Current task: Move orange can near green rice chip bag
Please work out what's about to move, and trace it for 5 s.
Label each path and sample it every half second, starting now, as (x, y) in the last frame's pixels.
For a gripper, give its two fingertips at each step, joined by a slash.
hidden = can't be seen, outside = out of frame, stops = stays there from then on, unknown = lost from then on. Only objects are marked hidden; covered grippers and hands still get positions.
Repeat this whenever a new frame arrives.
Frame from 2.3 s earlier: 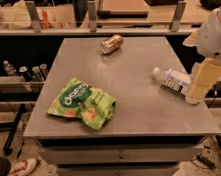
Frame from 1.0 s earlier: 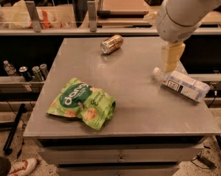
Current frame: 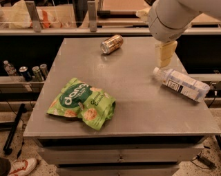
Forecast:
robot gripper: (162, 67)/(160, 61) (156, 56)/(153, 51) (150, 45)/(147, 41) (145, 39)/(142, 36) (140, 37)/(136, 33) (135, 36)/(130, 32) (132, 36)/(127, 32) (131, 36)/(122, 30) (132, 35)/(109, 25) (131, 38)/(100, 26) (129, 42)/(98, 27)

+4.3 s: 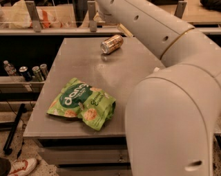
orange can: (112, 44) (112, 44) (112, 44) (112, 44) (112, 44) (112, 44) (112, 44) (113, 45) (114, 45) (115, 42) (117, 38)
robot gripper: (132, 37)/(101, 25) (130, 41)/(98, 27) (127, 44)/(97, 30) (125, 47)/(96, 33) (123, 50)/(96, 36) (124, 52)/(97, 38) (124, 53)/(99, 39) (119, 52)/(104, 43) (119, 52)/(105, 43) (120, 49)/(106, 41) (123, 45)/(109, 36)

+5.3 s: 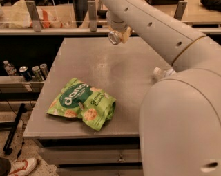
orange can: (119, 34) (115, 35) (111, 35) (107, 36) (103, 40) (99, 46) (97, 57) (95, 70) (94, 76) (94, 78) (94, 78)
robot gripper: (124, 43)/(110, 33) (121, 44)/(106, 34) (117, 44)/(102, 35) (113, 46)/(97, 37) (110, 50)/(93, 41) (107, 56)/(89, 48) (106, 66)/(86, 58) (105, 78)/(84, 72) (104, 83)/(83, 78) (104, 85)/(83, 80) (104, 85)/(83, 80)

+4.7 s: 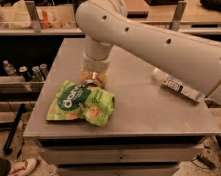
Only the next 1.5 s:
robot gripper: (104, 85)/(83, 80) (104, 85)/(83, 80) (104, 86)/(81, 80) (114, 85)/(71, 76)

